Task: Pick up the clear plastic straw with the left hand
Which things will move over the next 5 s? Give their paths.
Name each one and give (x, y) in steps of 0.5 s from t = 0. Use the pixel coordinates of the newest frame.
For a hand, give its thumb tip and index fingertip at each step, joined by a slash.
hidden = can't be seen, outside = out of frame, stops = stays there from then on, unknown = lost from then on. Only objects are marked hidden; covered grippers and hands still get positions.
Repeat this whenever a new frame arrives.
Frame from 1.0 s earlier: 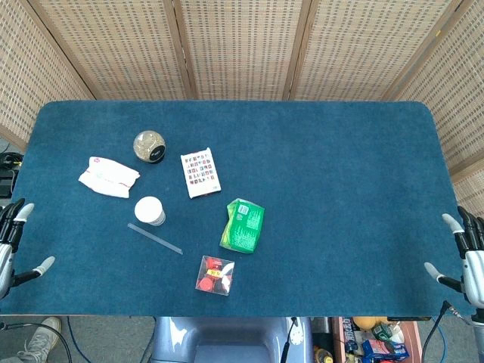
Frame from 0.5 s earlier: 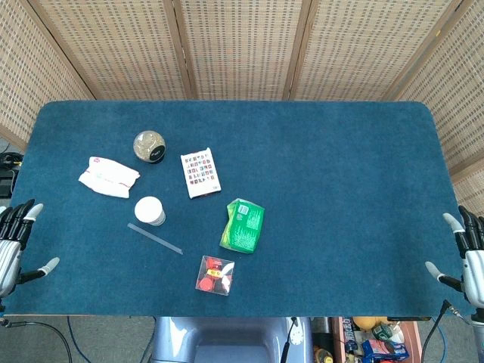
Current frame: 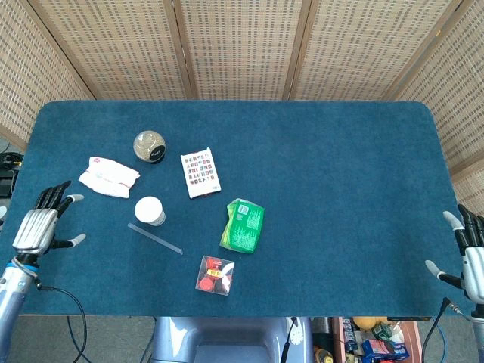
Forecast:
clear plastic straw: (155, 239) (155, 239) (155, 239) (156, 239) (157, 235) (159, 227) (143, 234) (110, 219) (114, 200) (119, 198) hidden
left robot hand: (84, 235)/(82, 197) (116, 225)/(116, 205) (127, 228)/(128, 213) (135, 228)/(136, 218) (135, 228)/(136, 220) (135, 228)/(135, 223) (119, 230)/(119, 225) (76, 213)/(78, 207) (87, 194)/(91, 189) (111, 190)/(115, 185) (137, 190)/(145, 180)

